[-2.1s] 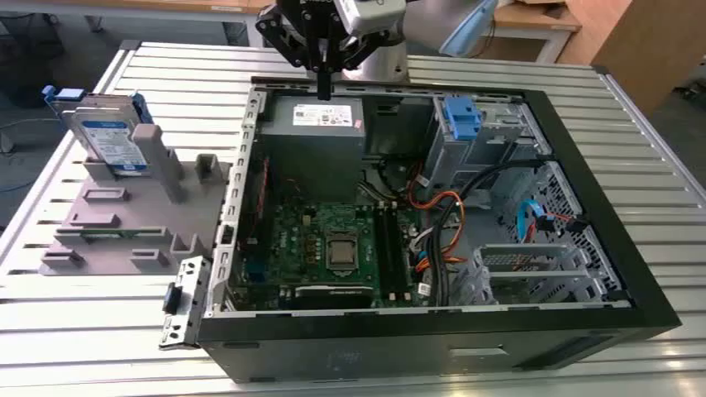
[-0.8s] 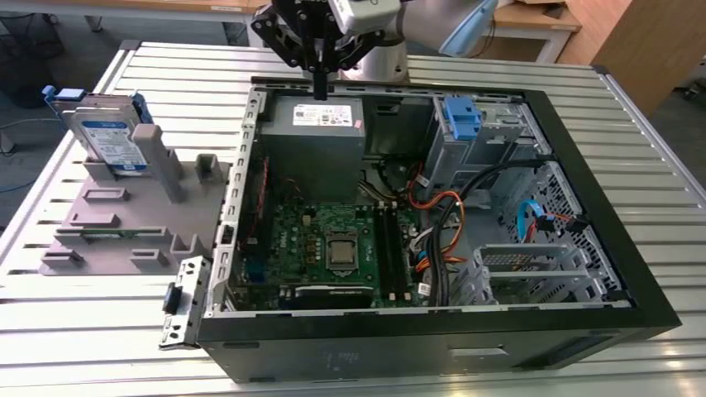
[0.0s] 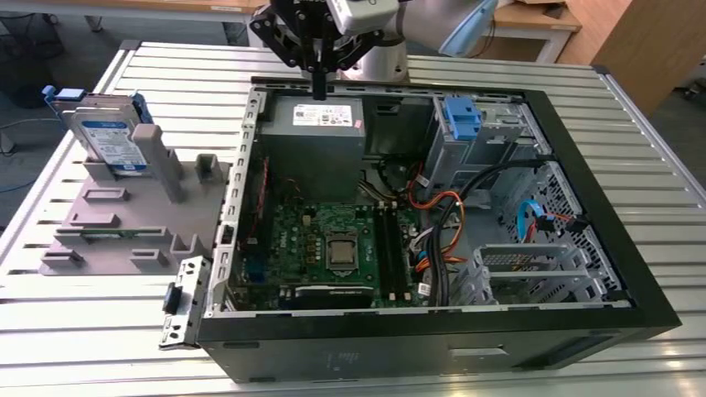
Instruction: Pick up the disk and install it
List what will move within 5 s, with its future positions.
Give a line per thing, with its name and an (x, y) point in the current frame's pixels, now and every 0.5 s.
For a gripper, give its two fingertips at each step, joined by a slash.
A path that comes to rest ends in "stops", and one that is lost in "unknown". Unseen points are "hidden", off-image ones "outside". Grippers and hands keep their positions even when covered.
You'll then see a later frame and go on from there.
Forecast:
gripper: (316, 98)/(323, 98) (313, 98)/(320, 98) (310, 98)/(316, 98) (307, 98)/(313, 98) (304, 98)/(311, 98) (303, 97)/(310, 97) (300, 97)/(307, 97) (297, 96)/(303, 96) stops

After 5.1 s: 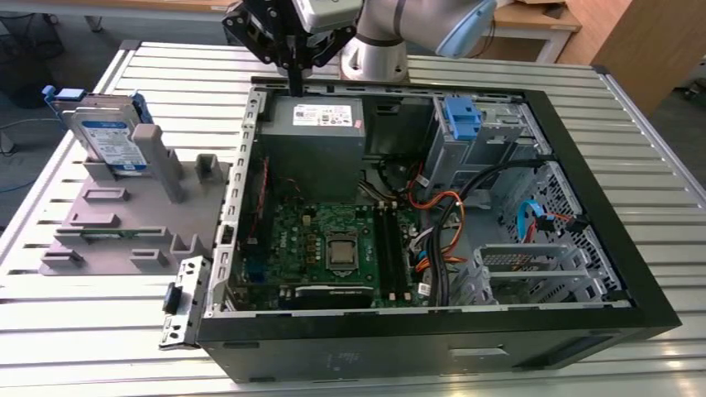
gripper: (292, 95)/(300, 95) (289, 94)/(297, 94) (286, 94)/(294, 94) (284, 94)/(291, 94) (284, 94)/(290, 94) (279, 93)/(286, 93) (272, 92)/(279, 92) (266, 91)/(273, 91) stops

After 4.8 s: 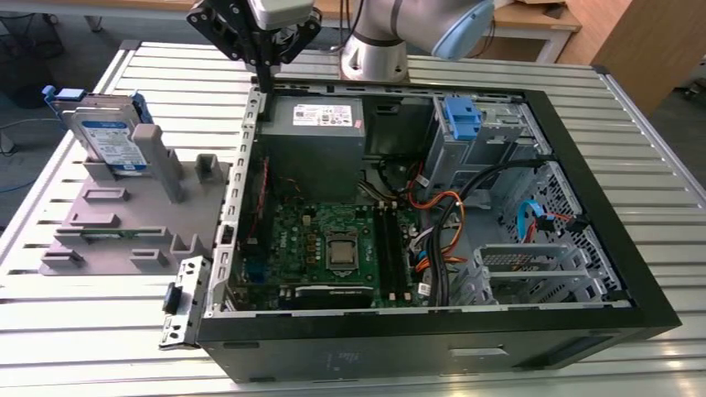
gripper: (264, 90)/(270, 90) (261, 91)/(268, 91) (258, 91)/(265, 91) (256, 92)/(262, 92) (253, 92)/(260, 92) (252, 92)/(259, 92) (251, 92)/(258, 92) (250, 92)/(257, 92) stops

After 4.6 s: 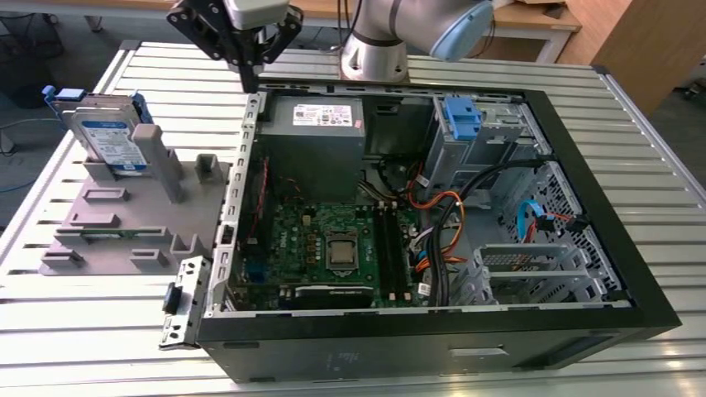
gripper: (247, 92)/(255, 92) (245, 92)/(252, 92) (242, 92)/(249, 92) (240, 92)/(247, 92) (237, 92)/(244, 92) (234, 92)/(240, 92) (228, 92)/(235, 92) (222, 92)/(229, 92) (216, 92)/(222, 92) (211, 92)/(217, 92) (210, 92)/(217, 92)

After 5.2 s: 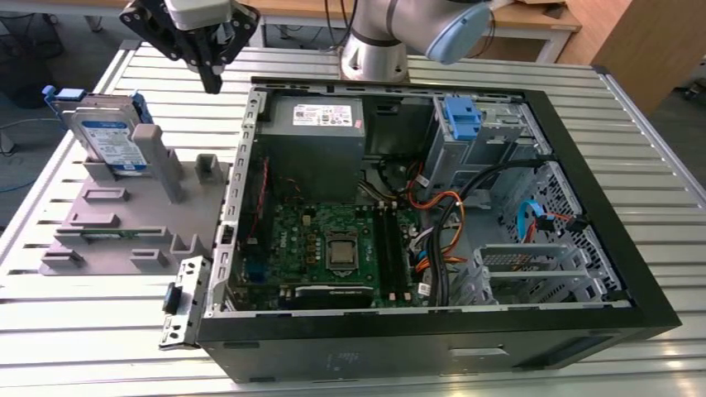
gripper: (210, 92)/(217, 92) (207, 92)/(215, 92) (196, 93)/(203, 93) (183, 94)/(190, 94) (172, 94)/(180, 94) (167, 94)/(175, 94) (164, 94)/(171, 94) stops

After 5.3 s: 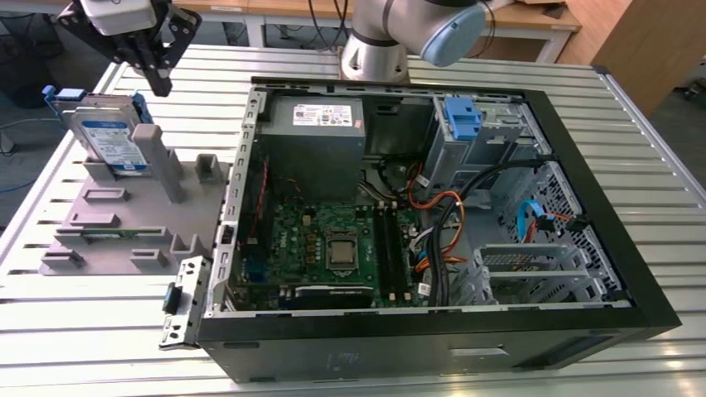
gripper: (160, 95)/(167, 95) (157, 95)/(163, 95) (153, 95)/(160, 95) (149, 95)/(157, 95) (144, 95)/(152, 95) (140, 95)/(147, 95) (137, 95)/(145, 95) (136, 95)/(144, 95) (135, 95)/(142, 95) (134, 95)/(141, 95) (126, 95)/(134, 95)

